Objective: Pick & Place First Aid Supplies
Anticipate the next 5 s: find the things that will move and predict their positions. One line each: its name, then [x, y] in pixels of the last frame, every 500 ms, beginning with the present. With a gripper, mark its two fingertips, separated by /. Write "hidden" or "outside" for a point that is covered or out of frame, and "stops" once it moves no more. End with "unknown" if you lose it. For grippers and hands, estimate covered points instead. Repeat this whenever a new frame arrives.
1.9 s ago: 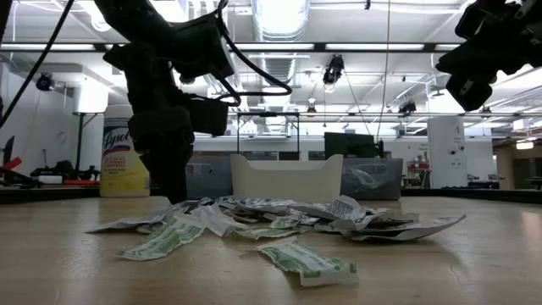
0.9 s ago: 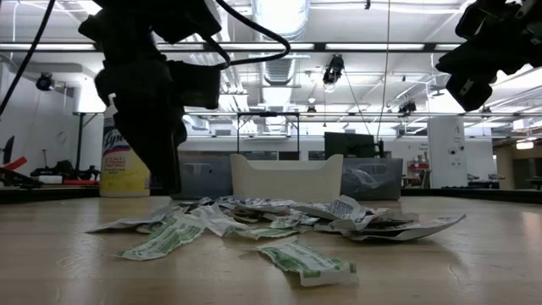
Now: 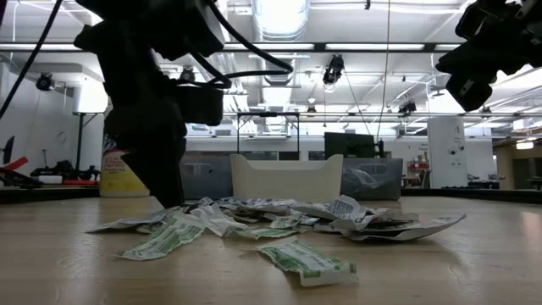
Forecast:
small white printed packet: [190, 207] [222, 164] [254, 121] [354, 65] [366, 102] [363, 147] [362, 159] [360, 172] [359, 180] stops
robot's left gripper: [180, 220]/[180, 223] [179, 205]/[179, 205] [255, 115]/[255, 115] [350, 48]/[350, 48] [366, 116]/[366, 116] [355, 142]/[356, 143] [326, 108]/[331, 107] [271, 116]/[276, 112] [234, 169]/[244, 166] [232, 192]/[243, 191] [228, 210]/[238, 211]

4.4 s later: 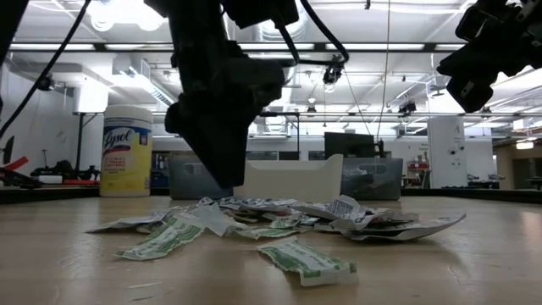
small white printed packet: [237, 204] [235, 205] [234, 207] [262, 166] [387, 63] [428, 20] [432, 13] [435, 6] [434, 3] [442, 13] [445, 9]
robot's left gripper: [231, 185]/[242, 183] [228, 210]/[239, 212] [236, 203]/[236, 203] [263, 161]/[263, 161] [403, 15]/[403, 15] outside outside outside outside outside outside
robot's right gripper: [441, 67]/[439, 71] [441, 67]/[439, 71] [441, 67]/[439, 70] [441, 67]/[439, 70] [446, 59]/[444, 62] [457, 54]/[446, 69] [455, 18]/[431, 50] [447, 11]/[425, 43] outside/[423, 31] outside/[439, 19] outside/[439, 18]

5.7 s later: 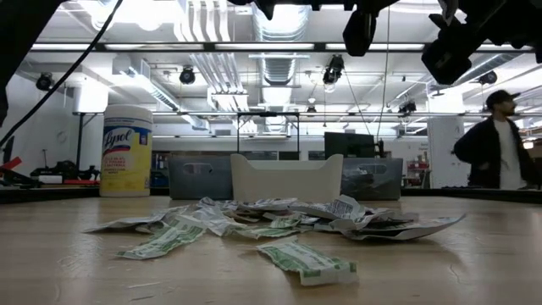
small white printed packet: [449, 4] [457, 3] [436, 33] [386, 98] [363, 137] [363, 162] [363, 180] stops
robot's left gripper: outside outside outside [343, 57]/[348, 49] [273, 118]/[278, 113] [242, 128]/[247, 124] [250, 108]/[257, 99] [229, 103]/[239, 91] [169, 125]/[181, 114] [173, 151]/[190, 143] [193, 162]/[209, 158]
robot's right gripper: outside/[431, 15] outside outside [383, 105]/[383, 105] [356, 137]/[356, 137] [337, 137]/[339, 138] [357, 131]/[358, 133] [362, 95]/[361, 99] [365, 85]/[365, 88] stops

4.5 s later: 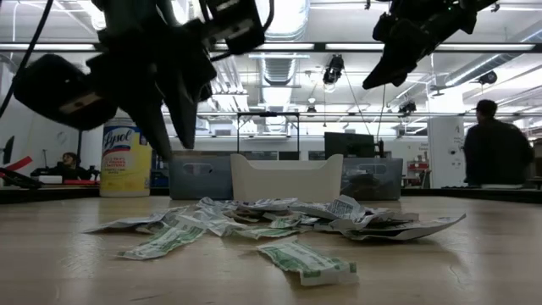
flat white packet: [124, 224] [124, 224] [124, 224] [124, 224] [124, 224] [124, 224] [133, 215] [179, 174] [225, 132] [283, 100] [316, 79]
green and white wrapped bandage: [165, 240] [165, 240] [165, 240] [165, 240] [165, 240] [155, 242] [131, 246] [117, 249] [103, 252] stops
crumpled wrapped bandage: [168, 220] [168, 220] [168, 220] [168, 220] [168, 220] [165, 218] [159, 215] [158, 218] stops
robot's left gripper: [173, 151]/[190, 143] [193, 162]/[209, 158] [147, 181]/[162, 180] [143, 181]/[153, 180] [136, 194]/[143, 194] [124, 231]/[128, 233] [120, 238]/[121, 239] [147, 199]/[147, 199] [212, 136]/[212, 136] [300, 88]/[300, 88] [308, 76]/[308, 76]
robot's right gripper: [363, 85]/[363, 87] [363, 85]/[363, 88] [364, 86]/[364, 88] [364, 85]/[363, 88] [364, 86]/[363, 88] [364, 86]/[364, 88] [364, 85]/[364, 88] [364, 86]/[364, 88] [364, 86]/[364, 88] [363, 76]/[362, 80] [351, 52]/[348, 64]

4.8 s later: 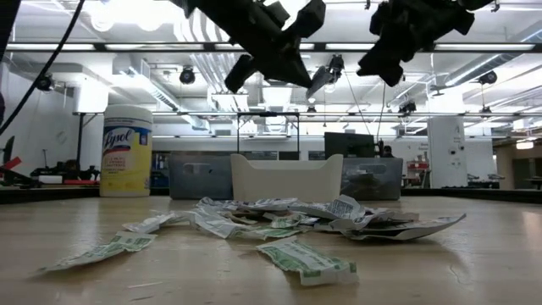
flat white packet: [319, 81] [314, 73] [316, 64] [313, 67] [311, 71] hidden hidden hidden hidden hidden hidden
robot's left gripper: [310, 78]/[310, 78] [305, 65]/[305, 65] [306, 60]/[306, 60] [304, 61]/[304, 60] [301, 66]/[301, 66] [303, 60]/[303, 60] [307, 52]/[307, 52] [294, 68]/[294, 68] [227, 69]/[227, 69] [182, 64]/[182, 64] [172, 69]/[172, 69]
robot's right gripper: [359, 66]/[358, 74] [347, 52]/[346, 68] [332, 55]/[331, 72] [315, 60]/[315, 76] [318, 59]/[317, 76] [312, 54]/[313, 71] [313, 65]/[315, 78] [335, 76]/[334, 85] [317, 108]/[314, 114] [309, 151]/[308, 156] [303, 164]/[302, 168]

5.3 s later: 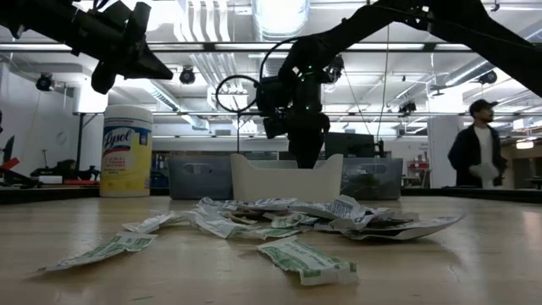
robot's right gripper: [305, 178]/[303, 180] [307, 188]/[305, 189] [306, 193]/[304, 192] [309, 194]/[304, 192] [314, 199]/[311, 198] [308, 198]/[308, 198] [298, 165]/[298, 165] [301, 170]/[299, 170] [310, 178]/[302, 177] [309, 189]/[302, 188] [312, 199]/[306, 198]

